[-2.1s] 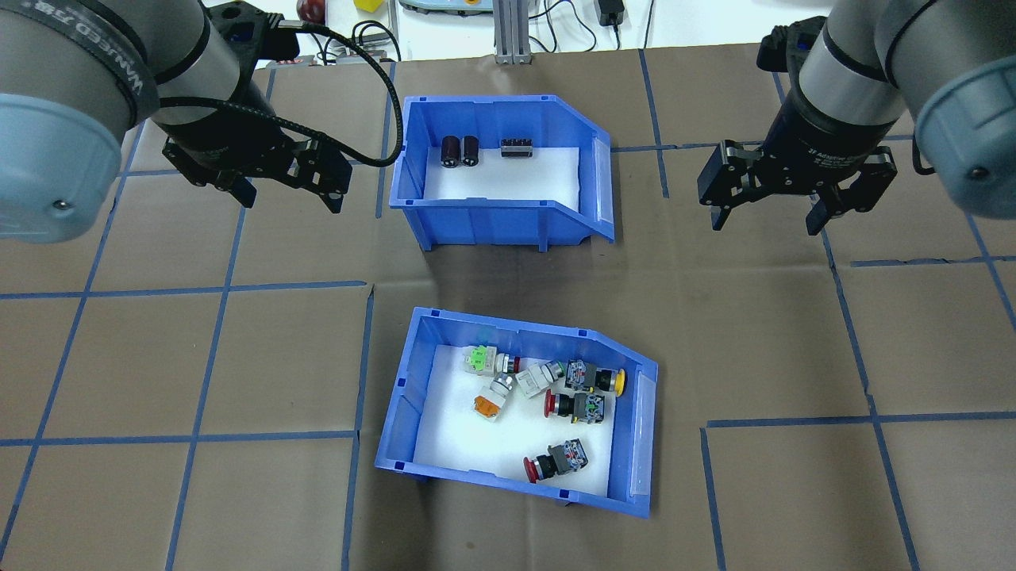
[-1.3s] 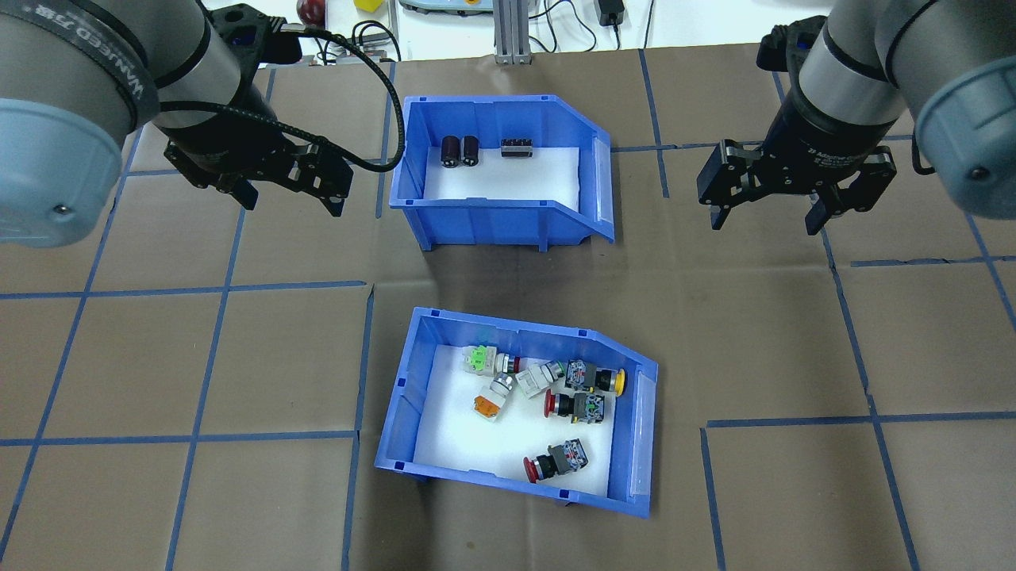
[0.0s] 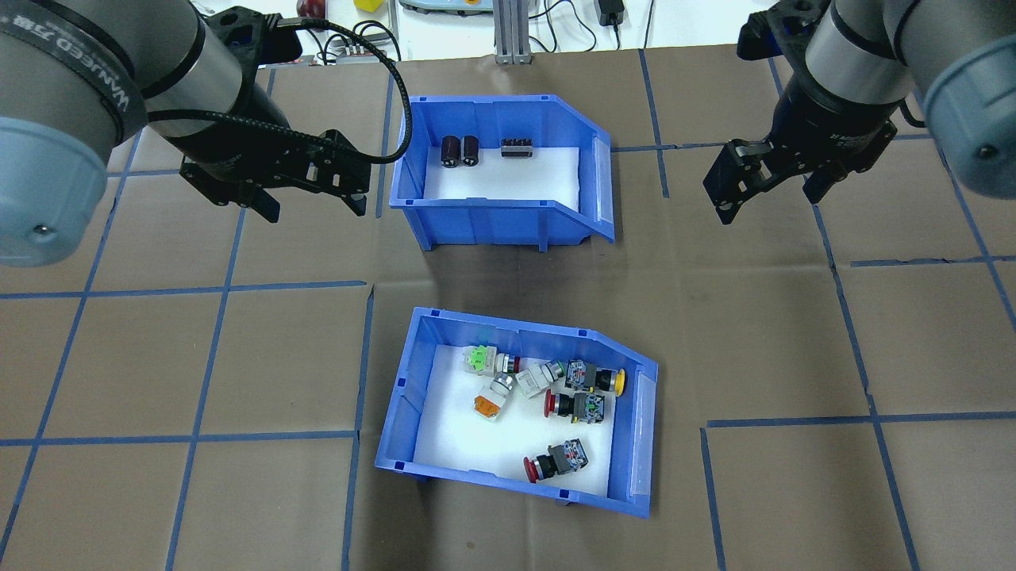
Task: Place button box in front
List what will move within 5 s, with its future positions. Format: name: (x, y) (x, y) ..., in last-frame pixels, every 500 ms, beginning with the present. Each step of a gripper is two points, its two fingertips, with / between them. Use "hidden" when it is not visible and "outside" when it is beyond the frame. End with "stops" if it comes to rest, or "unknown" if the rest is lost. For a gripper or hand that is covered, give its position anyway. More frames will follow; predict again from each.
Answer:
blue bin with push buttons: (519, 411) (519, 411) (519, 411) (519, 411) (519, 411) (519, 411) (519, 411) (519, 411) (519, 411) (519, 404) (501, 340)
blue bin with black capacitors: (503, 171) (503, 171) (503, 171) (503, 171) (503, 171) (503, 171) (503, 171) (503, 171) (510, 151) (570, 106) (685, 84)
robot's left gripper: (280, 216)/(359, 209) (301, 297)/(372, 249) (345, 392)/(386, 321) (417, 468)/(431, 391) (444, 488)/(454, 414) (450, 500)/(458, 426) (463, 492)/(471, 417) (473, 508)/(481, 434) (482, 492)/(486, 449) (476, 467)/(476, 467) (461, 422)/(461, 422)
robot's right gripper: (725, 216)/(806, 197) (712, 178)/(765, 136) (632, 143)/(656, 92) (527, 149)/(536, 97) (468, 184)/(473, 135) (459, 218)/(467, 172) (464, 223)/(472, 184) (482, 212)/(482, 209) (490, 197)/(491, 195) (555, 144)/(555, 142) (696, 102)/(695, 100)

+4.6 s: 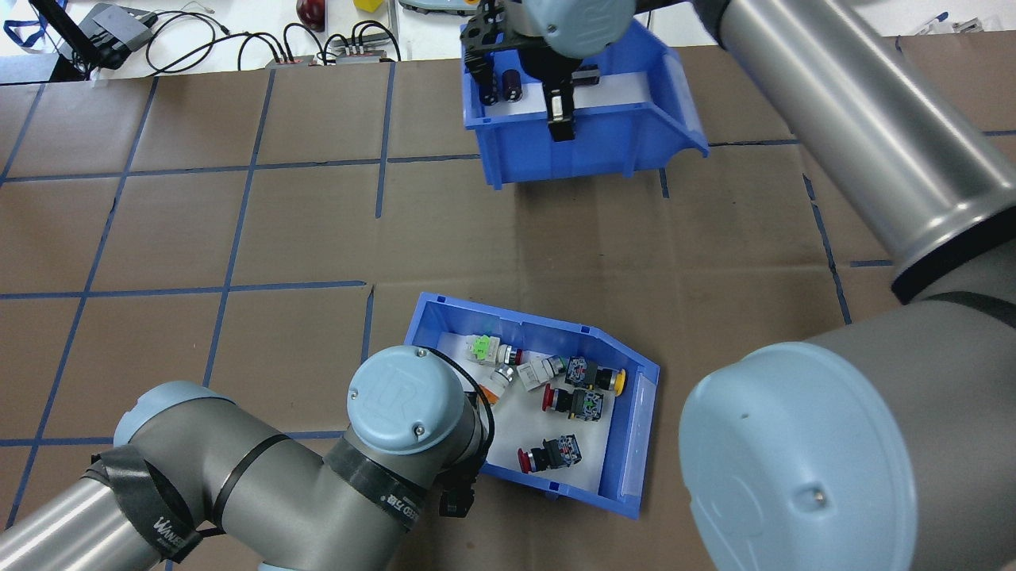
blue bin with push buttons: (519, 403) (498, 330) (492, 240) (513, 181) (526, 162) (527, 165) (526, 171) stops
blue bin with black capacitors: (581, 98) (702, 82) (804, 99) (843, 143) (848, 178) (839, 201) (835, 215) (831, 222) (813, 242) (771, 283) (720, 310)
robot's left gripper: (473, 465)/(473, 465) (457, 409)/(457, 409) (440, 301)/(440, 301) (482, 220)/(482, 220) (493, 212)/(492, 211) (499, 213)/(499, 210) (506, 235)/(496, 186) (505, 231)/(495, 178) (461, 225)/(470, 164) (318, 213)/(387, 170) (233, 189)/(315, 192)
robot's right gripper: (573, 136)/(573, 134) (715, 101)/(715, 99) (823, 129)/(822, 127) (866, 192)/(865, 189) (858, 234)/(858, 230) (851, 264)/(850, 260) (849, 272)/(848, 268) (847, 279)/(846, 275) (837, 297)/(836, 293) (791, 353)/(790, 348) (723, 382)/(723, 376)

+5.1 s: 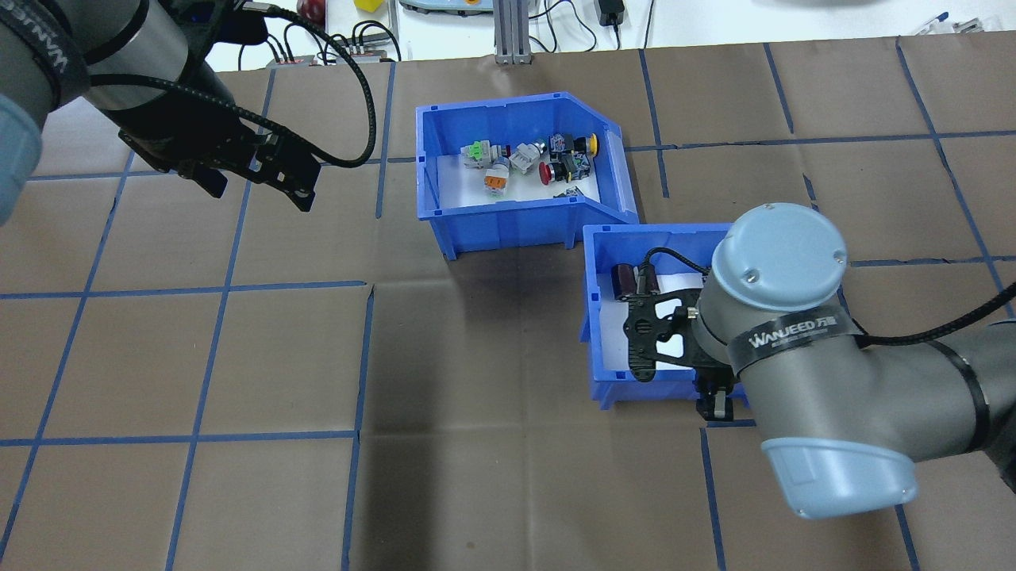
blue bin with black capacitors: (705, 314) (620, 324) (597, 339) (584, 353) stops
robot's left gripper: (225, 191)/(306, 203) (204, 198)/(289, 212) (188, 200)/(274, 212) (175, 203)/(262, 213) (182, 215)/(268, 223) (188, 227)/(274, 228) (190, 230)/(277, 231) stops
robot's right gripper: (700, 385)/(700, 379) (604, 398)/(604, 392) (583, 416)/(583, 409) (571, 430)/(571, 420) (565, 463)/(568, 391) (583, 436)/(589, 361) (665, 353)/(686, 277) (729, 277)/(774, 208) (729, 226)/(809, 193) (712, 194)/(799, 190) (719, 195)/(807, 198)

